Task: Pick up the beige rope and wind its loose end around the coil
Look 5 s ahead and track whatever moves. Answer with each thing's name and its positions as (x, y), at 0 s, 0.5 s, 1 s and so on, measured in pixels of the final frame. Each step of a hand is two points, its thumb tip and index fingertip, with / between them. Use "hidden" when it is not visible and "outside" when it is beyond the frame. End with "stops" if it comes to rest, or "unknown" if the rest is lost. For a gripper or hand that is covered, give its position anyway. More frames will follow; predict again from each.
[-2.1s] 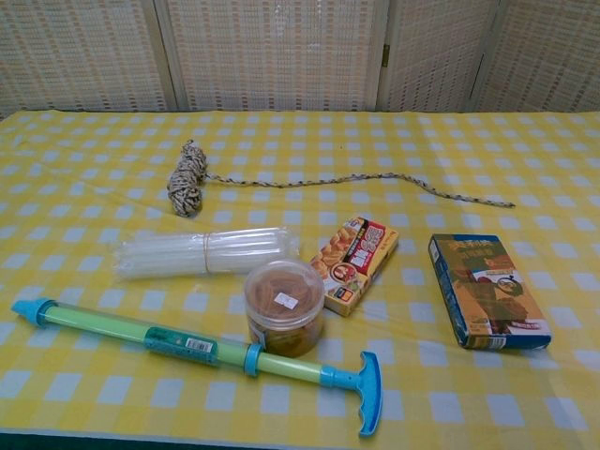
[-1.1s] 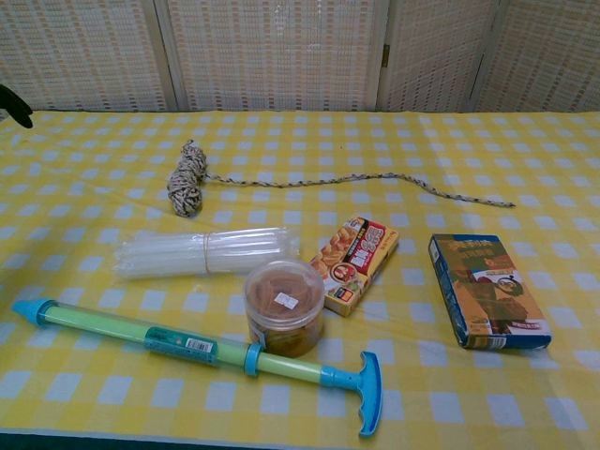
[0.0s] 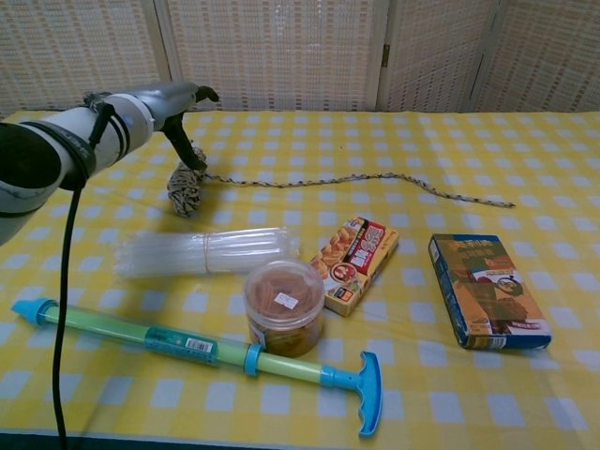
beige coiled rope: (192, 179) (191, 180) (187, 174) (187, 176) (192, 180) (207, 177) (228, 177) (235, 192) (212, 179) (183, 146) (172, 156)
left robot hand: (203, 169)/(217, 99) (196, 194)/(206, 131) (169, 199)/(177, 143) (175, 203)/(177, 163) (180, 196)/(182, 167) (194, 191)/(198, 163) (210, 193)/(220, 158) (210, 211)/(230, 166) (188, 199)/(207, 153) (170, 165)/(175, 126) (157, 175)/(163, 136)
right robot hand: outside outside outside outside outside outside outside outside (564, 156)/(541, 127) (480, 163)/(448, 153) (426, 186)/(406, 175)

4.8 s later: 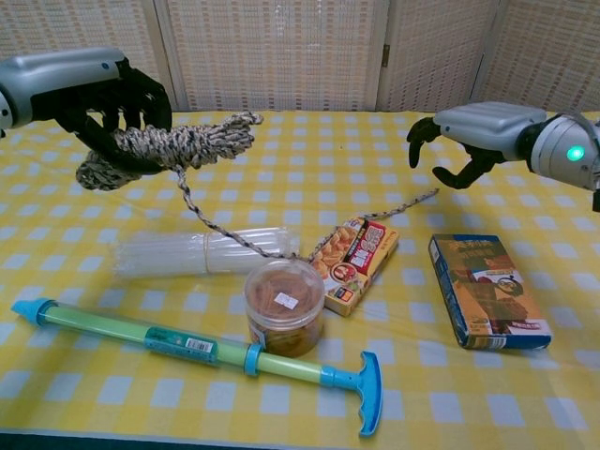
beige coiled rope: (174, 151) (170, 163) (164, 167) (159, 171) (157, 174) (155, 174) (169, 150) (228, 149) (278, 163) (266, 153) (224, 83)
left robot hand: (159, 170)/(164, 131) (155, 182)/(160, 143) (149, 186)/(155, 148) (145, 189)/(151, 152) (144, 193)/(150, 157) (142, 192)/(148, 156) (157, 169)/(160, 131) (212, 170)/(216, 129) (265, 183)/(268, 143) (262, 170)/(255, 136) (226, 94)/(210, 74)
right robot hand: (434, 170)/(413, 166) (413, 210)/(394, 189) (405, 216)/(395, 198) (395, 212)/(389, 202) (397, 211)/(393, 206) (395, 209)/(392, 204) (391, 178)/(389, 174) (362, 113)/(360, 107) (322, 64)/(321, 58) (298, 40)/(298, 33) (349, 74)/(347, 67)

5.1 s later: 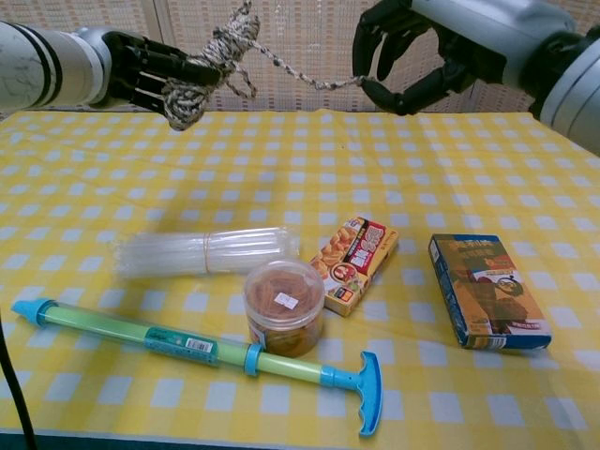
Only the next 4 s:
beige coiled rope: (216, 67) (165, 13) (228, 45) (263, 99) (265, 142) (253, 137) (218, 78) (178, 36) (158, 39)
left robot hand: (218, 77)/(202, 59) (164, 9)/(155, 0) (226, 56)/(214, 16) (255, 122)/(252, 75) (254, 167)/(256, 126) (249, 157)/(242, 121) (221, 91)/(202, 61) (184, 46)/(164, 12) (161, 59)/(147, 16)
right robot hand: (363, 83)/(360, 76) (392, 141)/(390, 134) (333, 88)/(334, 81) (296, 50)/(299, 43) (281, 37)/(283, 30) (269, 59)/(270, 51) (310, 91)/(302, 67) (409, 127)/(373, 31) (592, 150)/(556, 37)

